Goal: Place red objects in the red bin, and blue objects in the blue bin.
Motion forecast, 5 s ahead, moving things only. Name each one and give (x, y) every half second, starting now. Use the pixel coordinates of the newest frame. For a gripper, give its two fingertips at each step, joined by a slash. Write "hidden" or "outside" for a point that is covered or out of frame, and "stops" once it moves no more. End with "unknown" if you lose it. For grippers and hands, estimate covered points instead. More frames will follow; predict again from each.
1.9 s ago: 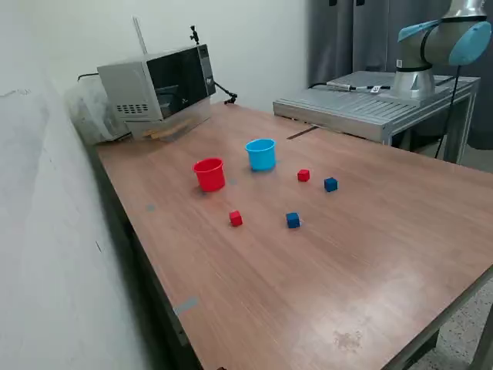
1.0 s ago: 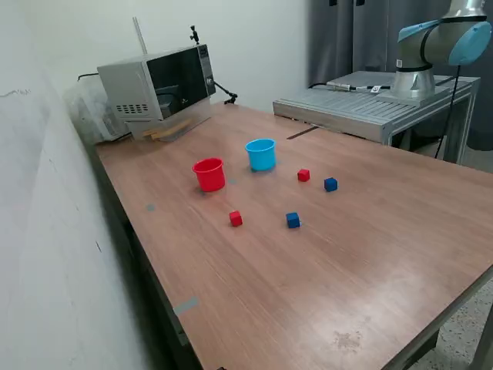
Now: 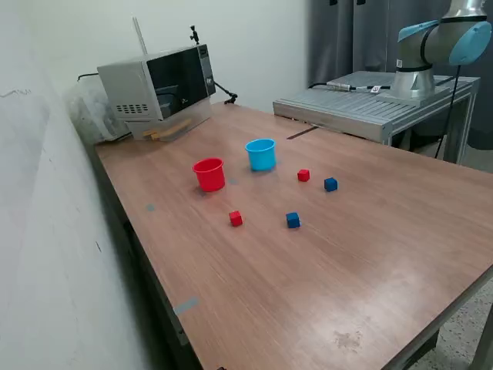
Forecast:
gripper: (334, 4)/(360, 4) (356, 4)/(390, 2) (411, 16)/(457, 13) (401, 59)/(446, 59) (349, 122)/(386, 125) (339, 155)/(375, 156) (321, 170)/(356, 167) (307, 179)/(339, 175) (313, 182)/(344, 176) (320, 178)/(354, 173) (320, 177)/(353, 172)

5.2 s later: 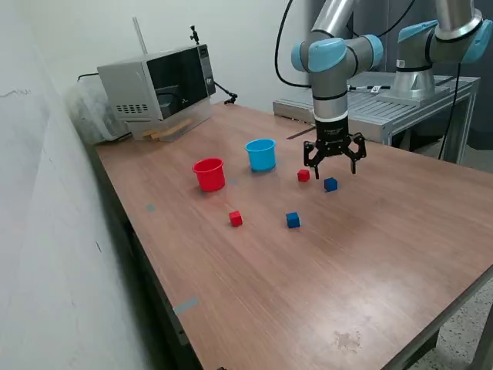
blue cube: (330, 184) (330, 184) (337, 184) (331, 175) (303, 147) (283, 137) (263, 126) hidden hidden hidden hidden
gripper: (319, 177)/(353, 172) (321, 181)/(354, 176) (339, 185)/(339, 185) (336, 179)/(336, 179) (296, 141)/(296, 141) (262, 120)/(262, 120) (262, 126)/(262, 126) (262, 131)/(262, 131) (260, 126)/(277, 135) (305, 134)/(336, 140) (349, 144)/(385, 155)

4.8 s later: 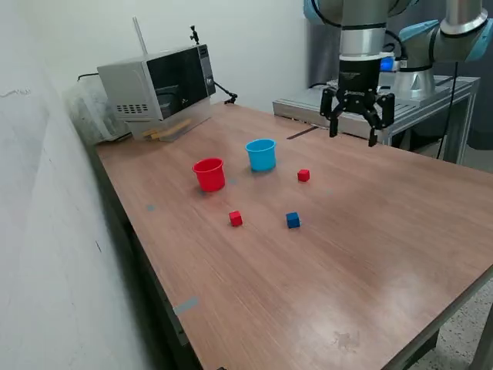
blue cube: (293, 220) (293, 220) (293, 220) (293, 220) (293, 220) (293, 220) (291, 213) (280, 178) (269, 143) (261, 125) (269, 126)
gripper: (336, 137)/(372, 145) (349, 166)/(381, 182) (321, 193)/(343, 213) (302, 200)/(316, 221) (297, 206)/(308, 229) (288, 206)/(298, 228) (290, 221)/(290, 221) (293, 209)/(293, 209) (272, 146)/(272, 146) (256, 124)/(256, 124) (269, 129)/(269, 129)

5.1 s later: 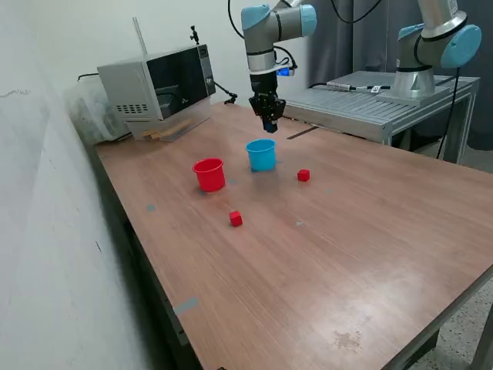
blue cube: (271, 127) (267, 132) (261, 135) hidden hidden hidden hidden hidden hidden hidden hidden
gripper: (270, 130)/(270, 130) (266, 136)/(266, 136) (259, 137)/(259, 137) (258, 130)/(279, 134) (289, 135)/(316, 136) (301, 152)/(330, 151) (297, 167)/(325, 166) (295, 172)/(323, 172) stops

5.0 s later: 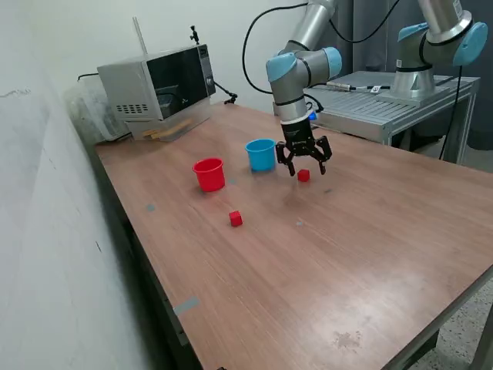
red cube: (303, 175) (303, 175) (301, 173) (281, 159) (253, 147) (232, 151) (211, 154) hidden hidden hidden hidden
gripper: (294, 175)/(323, 173) (291, 173)/(320, 173) (303, 175)/(303, 175) (292, 165)/(292, 165) (245, 139)/(245, 139) (216, 144)/(216, 144) (209, 156)/(209, 156) (201, 154)/(212, 160) (217, 153)/(237, 163) (261, 161)/(281, 172) (272, 178)/(292, 193)

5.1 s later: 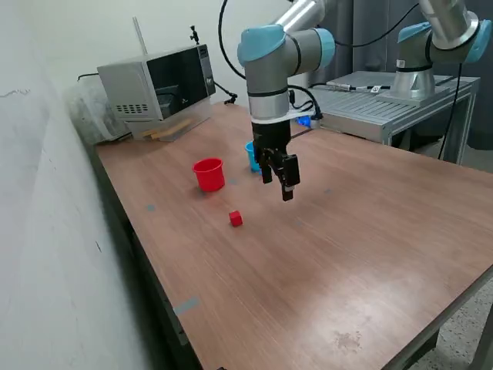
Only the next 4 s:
red cube: (236, 218) (236, 218) (236, 218) (236, 218) (236, 219) (236, 220) (237, 215) (228, 176) (212, 151)
gripper: (269, 182)/(288, 198) (251, 194)/(266, 212) (240, 200)/(254, 219) (234, 203)/(245, 222) (234, 205)/(245, 224) (241, 219)/(241, 219) (242, 214)/(242, 214) (232, 176)/(232, 176) (216, 149)/(216, 149)

